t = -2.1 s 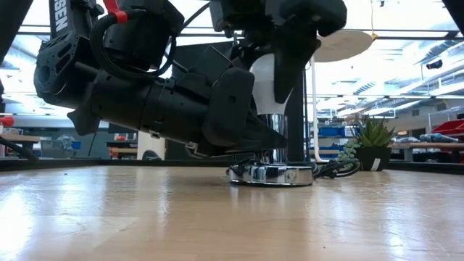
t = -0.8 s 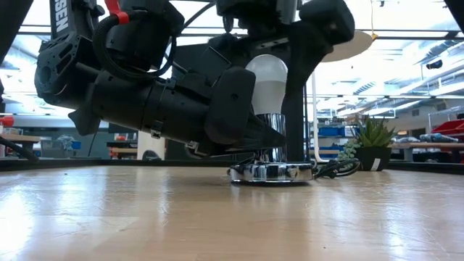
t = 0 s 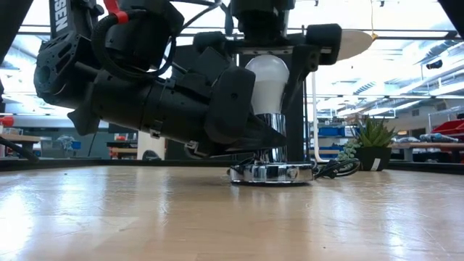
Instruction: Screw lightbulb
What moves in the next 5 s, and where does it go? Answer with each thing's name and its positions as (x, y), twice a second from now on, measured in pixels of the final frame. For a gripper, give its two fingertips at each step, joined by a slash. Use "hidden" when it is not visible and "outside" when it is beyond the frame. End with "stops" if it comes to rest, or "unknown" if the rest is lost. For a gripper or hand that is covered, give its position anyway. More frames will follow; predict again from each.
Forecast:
robot's right gripper: (287, 109)/(229, 106) (282, 117)/(242, 116) (279, 116)/(245, 118) (263, 113)/(255, 121) (249, 111)/(262, 122) (266, 100)/(254, 114) (290, 94)/(234, 96) (286, 119)/(245, 118) (261, 116)/(244, 120) (249, 112)/(254, 121) (273, 96)/(230, 101)

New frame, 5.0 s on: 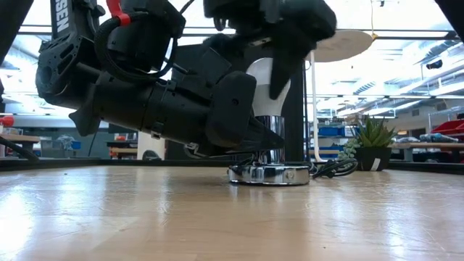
robot's right gripper: (273, 96)/(230, 101) (297, 118)/(249, 118) (284, 117)/(257, 120) (248, 113)/(256, 120) (261, 101)/(237, 109) (285, 116)/(242, 118) (263, 116)/(255, 123) (250, 111)/(256, 120) (245, 81)/(249, 97) (250, 92)/(254, 101) (250, 104)/(255, 112)

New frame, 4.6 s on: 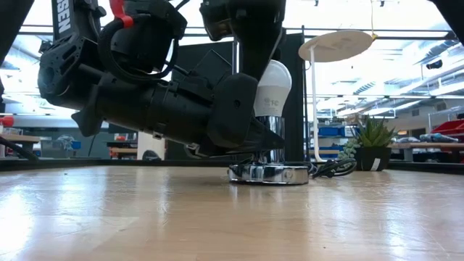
white light bulb: (269, 88) (270, 87) (270, 85) (272, 84) (272, 84) (272, 84) (272, 84) (272, 84) (272, 84) (274, 85) (284, 90)
chrome lamp base with socket: (269, 154) (271, 155) (273, 156) (274, 156) (274, 156) (274, 156) (274, 156) (274, 156) (274, 156) (276, 156) (287, 157)
robot's left gripper: (268, 155)/(282, 153) (268, 155)/(282, 153) (267, 145)/(283, 140) (246, 129)/(254, 119) (228, 117)/(232, 103) (217, 127)/(222, 110) (226, 104)/(235, 83) (224, 116)/(232, 109) (242, 150)/(253, 155) (263, 153)/(269, 156) (265, 162)/(265, 159)
robot's right gripper: (251, 90)/(255, 101) (247, 101)/(251, 109) (231, 25)/(236, 44) outside outside/(298, 3) (314, 38)/(312, 67) (331, 57)/(324, 87) (324, 77)/(324, 103) (318, 99)/(323, 125) (315, 113)/(323, 133) (324, 128)/(336, 138)

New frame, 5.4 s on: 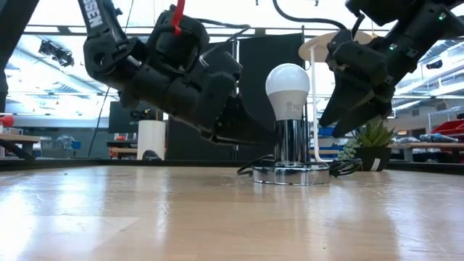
white light bulb: (288, 91) (292, 93) (288, 96) (286, 100) (295, 101) (300, 99) (305, 98) (308, 97) (310, 97) stops
chrome lamp base with socket: (291, 157) (294, 156) (290, 156) (287, 156) (294, 156) (296, 155) (298, 153) stops
robot's left gripper: (271, 150)/(277, 148) (286, 147)/(294, 143) (300, 140)/(310, 139) (287, 143)/(298, 143) (299, 141)/(312, 143) (299, 140)/(313, 143) (301, 140)/(317, 143) (302, 142)/(318, 145) stops
robot's right gripper: (321, 125)/(333, 135) (318, 123)/(331, 134) (316, 119)/(329, 131) (315, 91)/(332, 106) (289, 101)/(312, 109) (280, 106)/(307, 116) (287, 114)/(313, 122) (292, 118)/(317, 124) (294, 117)/(317, 126) (296, 116)/(315, 125) (302, 116)/(312, 125)

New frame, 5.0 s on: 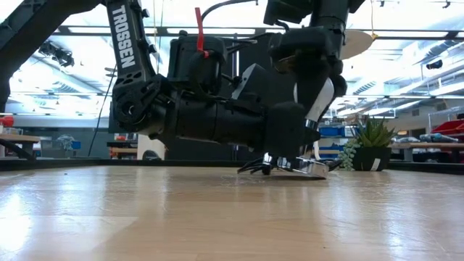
robot's right gripper: (302, 116)/(312, 125) (323, 118)/(296, 120) (321, 115)/(295, 120) (296, 112)/(311, 124) (290, 111)/(309, 120) (305, 115)/(300, 119) (313, 121)/(286, 115) (303, 95)/(300, 107) (290, 116)/(305, 123) (289, 118)/(299, 123) (315, 119)/(296, 121)

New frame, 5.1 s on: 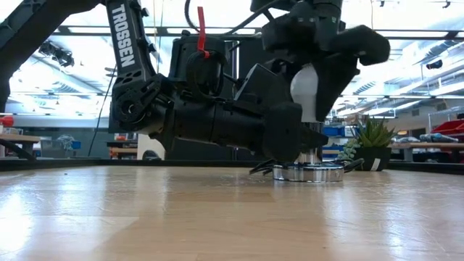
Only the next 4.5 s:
robot's right gripper: (318, 120)/(294, 120) (320, 120)/(286, 116) (288, 95)/(291, 105) (295, 117)/(321, 120) (299, 121)/(319, 125) (311, 123)/(305, 125) (317, 125)/(285, 120) (322, 101)/(305, 107) (296, 115)/(313, 118) (344, 112)/(350, 104)

